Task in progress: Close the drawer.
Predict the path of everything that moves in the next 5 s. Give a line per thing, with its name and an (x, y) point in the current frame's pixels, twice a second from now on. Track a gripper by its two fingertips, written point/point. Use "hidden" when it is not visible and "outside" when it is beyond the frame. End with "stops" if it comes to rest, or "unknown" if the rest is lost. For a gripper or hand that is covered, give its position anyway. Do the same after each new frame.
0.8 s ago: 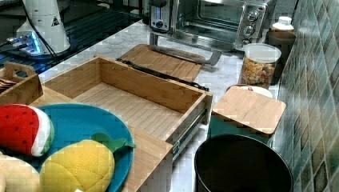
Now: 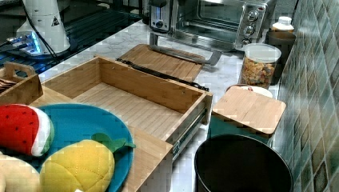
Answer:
wooden drawer with black handle: (132, 104) (132, 104) (132, 104) (132, 104) (132, 104) (132, 104) (132, 104) (121, 112) (105, 124) (82, 142) (77, 146)
black robot gripper: outside outside (183, 40)/(186, 41) (180, 52)/(183, 53) (178, 64)/(180, 66) (171, 72)/(174, 73) (162, 76)/(165, 77) (151, 84)/(154, 86) (136, 96)/(139, 98) (115, 113)/(119, 115) (111, 117)/(114, 118)

